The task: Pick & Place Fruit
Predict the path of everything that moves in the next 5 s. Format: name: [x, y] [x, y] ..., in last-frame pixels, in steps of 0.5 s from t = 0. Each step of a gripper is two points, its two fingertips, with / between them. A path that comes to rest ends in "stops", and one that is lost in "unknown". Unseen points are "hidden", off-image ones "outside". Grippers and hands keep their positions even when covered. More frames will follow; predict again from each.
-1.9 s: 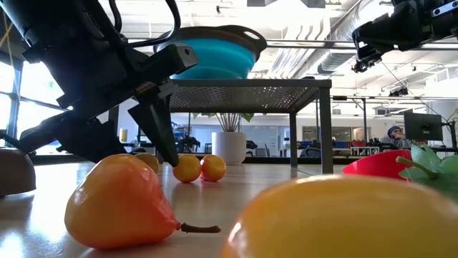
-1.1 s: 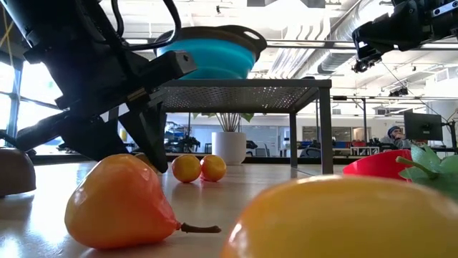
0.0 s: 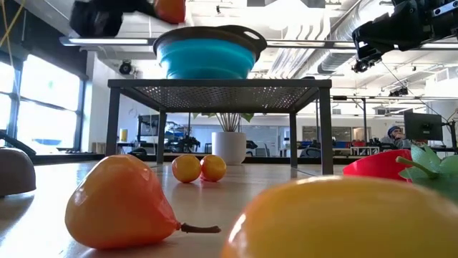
small yellow-red peach: [170, 9] hidden hidden [203, 12] [208, 20] [210, 25] [210, 24] hidden hidden hidden hidden
robot's left gripper: [179, 19]/outside outside [207, 11]/outside [203, 21]/[210, 10] [211, 34]/[219, 24] [213, 35]/[220, 24] [207, 39]/[215, 29] [198, 53]/[207, 45] [196, 55]/[209, 43] [200, 45]/[211, 30] [214, 11]/[218, 3]
robot's right gripper: [357, 33]/[357, 33] [357, 32]/[357, 32] [358, 32]/[358, 32] [363, 30]/[363, 30] [364, 35]/[364, 35] [364, 36]/[364, 36] [365, 37]/[365, 37] [366, 40]/[366, 40] stops

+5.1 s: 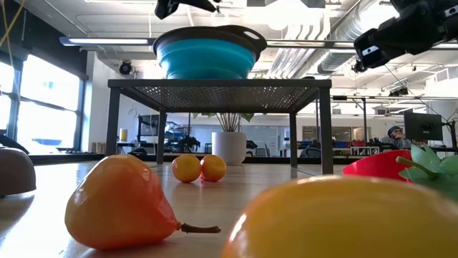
robot's left gripper: [214, 11]/[218, 4] outside outside outside outside [198, 22]/[199, 14] [119, 26]/[120, 15] [78, 63]/[79, 58] [81, 49]/[81, 48] [68, 54]/[68, 53] [58, 56]/[59, 54]
robot's right gripper: [371, 38]/[371, 38] [374, 35]/[374, 35] [374, 34]/[374, 34] [385, 29]/[384, 29] [382, 23]/[382, 23] [378, 23]/[378, 23] [377, 21]/[377, 21] [377, 20]/[377, 20] [358, 27]/[358, 27] [358, 27]/[358, 27] [362, 25]/[362, 25]

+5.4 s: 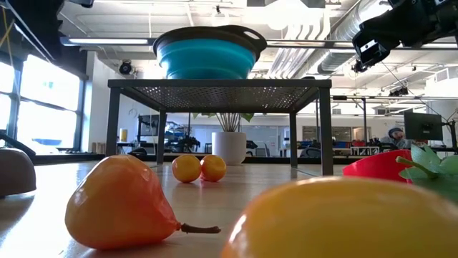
robot's left gripper: [61, 64]/[61, 58] [32, 89]/[31, 83] outside [2, 132]/[3, 133] [7, 142]/[6, 145] [4, 150]/[2, 156] [1, 151]/outside [8, 150]/[8, 155] outside stops

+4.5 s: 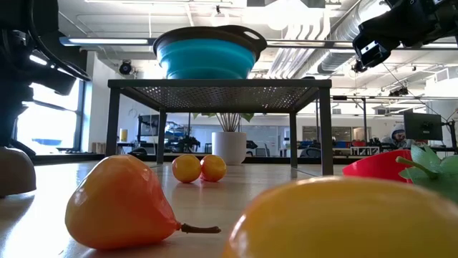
red strawberry: hidden hidden [21, 120] [89, 41] hidden [210, 16] hidden hidden hidden hidden hidden
robot's left gripper: [1, 153]/[1, 154] [1, 154]/[1, 154] [38, 126]/[38, 126] [110, 34]/[110, 34] outside [212, 5]/[212, 5] [218, 25]/[218, 25] [219, 39]/[219, 39] [215, 54]/[215, 54] [212, 54]/[218, 51] [227, 19]/[232, 15]
robot's right gripper: [361, 26]/[361, 26] [361, 26]/[361, 26] [361, 24]/[361, 24] [364, 23]/[364, 23] [362, 24]/[362, 24] [350, 29]/[350, 29] [351, 33]/[351, 33] stops

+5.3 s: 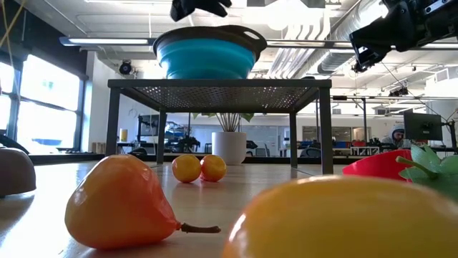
robot's left gripper: [224, 14]/[227, 6] outside [83, 12]/[93, 5] [41, 42]/[55, 42] [0, 71]/[16, 75] outside outside outside outside outside outside
robot's right gripper: [351, 36]/[351, 36] [350, 36]/[350, 36] [350, 36]/[350, 36] [350, 36]/[350, 36] [351, 36]/[351, 36] [348, 46]/[348, 46] [347, 50]/[347, 51] stops

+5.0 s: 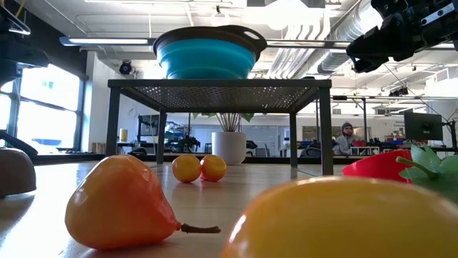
robot's left gripper: outside outside outside/[2, 126] outside/[0, 145] outside/[8, 158] outside/[7, 171] outside/[6, 173] outside/[4, 172] outside/[4, 171] outside/[12, 147] [64, 99]/[76, 87]

